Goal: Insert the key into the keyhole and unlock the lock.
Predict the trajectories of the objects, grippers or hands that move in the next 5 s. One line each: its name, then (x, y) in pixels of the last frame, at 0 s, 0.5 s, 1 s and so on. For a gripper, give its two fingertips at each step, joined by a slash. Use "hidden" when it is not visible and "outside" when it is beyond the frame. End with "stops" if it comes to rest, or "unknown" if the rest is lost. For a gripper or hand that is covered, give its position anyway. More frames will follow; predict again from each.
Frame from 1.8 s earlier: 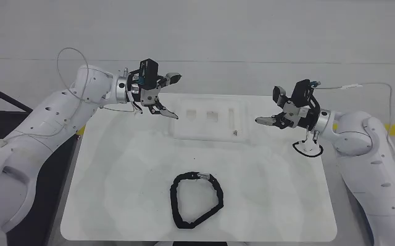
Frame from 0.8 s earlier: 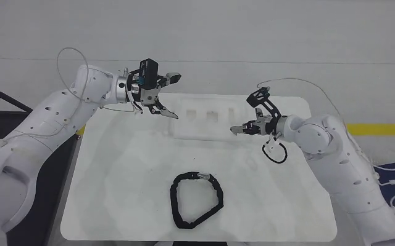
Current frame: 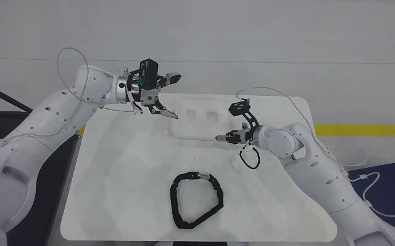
small metal key: hidden hidden hidden hidden hidden (235, 132) (235, 129) (236, 118) (245, 110) (251, 109) (253, 110)
left gripper: (181, 76)/(178, 118) (181, 76)/(178, 118) (181, 76)/(178, 118) (181, 76)/(178, 118) (181, 76)/(178, 118) (181, 76)/(178, 118) (181, 76)/(178, 118) (181, 76)/(178, 118) (181, 76)/(178, 118) (181, 76)/(178, 118) (190, 89)/(186, 131)
right gripper: (215, 138)/(243, 124) (215, 138)/(243, 124) (215, 138)/(243, 124) (221, 137)/(240, 125) (226, 135)/(238, 127) (233, 133)/(236, 130) (233, 129)/(236, 127) (236, 118)/(238, 115) (247, 110)/(250, 107) (253, 110)/(256, 107) (255, 111)/(258, 108)

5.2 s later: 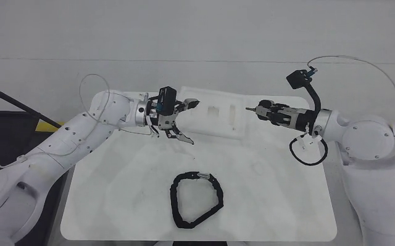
small metal key: (253, 110) (253, 110) (253, 110) (253, 110) (253, 110) (253, 110) (253, 110) (253, 110) (253, 118) (251, 131) (242, 143)
black chain lock: (196, 200) (196, 200) (196, 200) (196, 200) (196, 200) (196, 200) (196, 197) (196, 183) (198, 167) (201, 157) (206, 157)
left gripper: (199, 101)/(194, 144) (207, 140)/(197, 178) (204, 157)/(194, 192) (205, 163)/(198, 190) (206, 169)/(201, 187) (206, 171)/(202, 184) (206, 167)/(204, 175) (207, 155)/(205, 162) (208, 146)/(206, 154) (209, 142)/(207, 150) (215, 140)/(213, 149)
right gripper: (255, 111)/(258, 108) (255, 111)/(258, 108) (255, 111)/(258, 108) (255, 111)/(258, 108) (255, 111)/(258, 108) (255, 111)/(258, 108) (255, 111)/(258, 108) (255, 111)/(258, 108) (255, 118)/(258, 115) (253, 131)/(256, 128) (245, 144)/(247, 141)

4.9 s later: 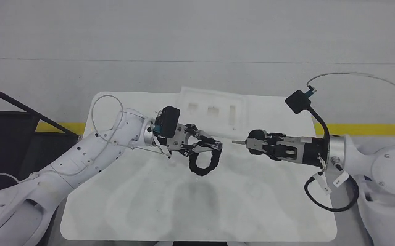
small metal key: (243, 143) (242, 144) (245, 151) (245, 153) (245, 152) (243, 152) (242, 153) (241, 153) (237, 146) (231, 147) (231, 145)
black chain lock: (206, 157) (208, 154) (213, 152) (216, 153) (216, 154) (216, 155) (217, 156) (216, 156) (211, 151) (203, 152) (202, 150)
left gripper: (214, 140)/(212, 149) (217, 139)/(215, 148) (221, 142)/(219, 152) (225, 142)/(223, 152) (227, 142)/(225, 151) (227, 143)/(225, 153) (228, 145)/(226, 154) (228, 145)/(226, 154) (222, 137)/(219, 147) (215, 136)/(212, 146) (214, 133)/(212, 144)
right gripper: (245, 143)/(248, 140) (244, 145)/(246, 142) (248, 152)/(250, 149) (247, 153)/(250, 150) (246, 152)/(249, 149) (245, 153)/(248, 150) (243, 154)/(246, 151) (241, 156)/(246, 149) (235, 163)/(254, 139) (238, 172)/(260, 133) (238, 174)/(260, 132)

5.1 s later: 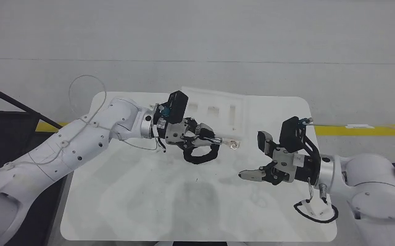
small metal key: (231, 144) (236, 146) (241, 150) (241, 151) (241, 151) (240, 152) (240, 152) (234, 160) (228, 175) (228, 179) (228, 179)
black chain lock: (202, 149) (205, 152) (209, 154) (209, 155) (209, 156) (208, 157) (207, 159) (203, 163) (198, 171) (199, 177) (199, 177)
left gripper: (214, 133)/(212, 143) (219, 134)/(216, 146) (225, 138)/(223, 150) (225, 138)/(223, 150) (225, 138)/(223, 151) (225, 139)/(223, 151) (225, 140)/(223, 153) (219, 149)/(216, 161) (214, 162)/(212, 175) (218, 153)/(214, 180) (202, 91)/(199, 131)
right gripper: (238, 175)/(259, 132) (242, 174)/(261, 121) (240, 170)/(252, 124) (238, 164)/(243, 142) (239, 157)/(239, 150) (238, 154)/(238, 151) (237, 152)/(239, 147) (243, 157)/(256, 128) (255, 154)/(281, 112) (256, 152)/(280, 112) (251, 138)/(273, 101)

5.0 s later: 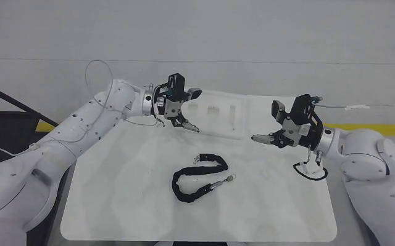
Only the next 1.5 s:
left gripper: (202, 91)/(199, 131) (192, 77)/(188, 121) stops
right gripper: (251, 138)/(273, 101) (250, 121)/(273, 81) stops

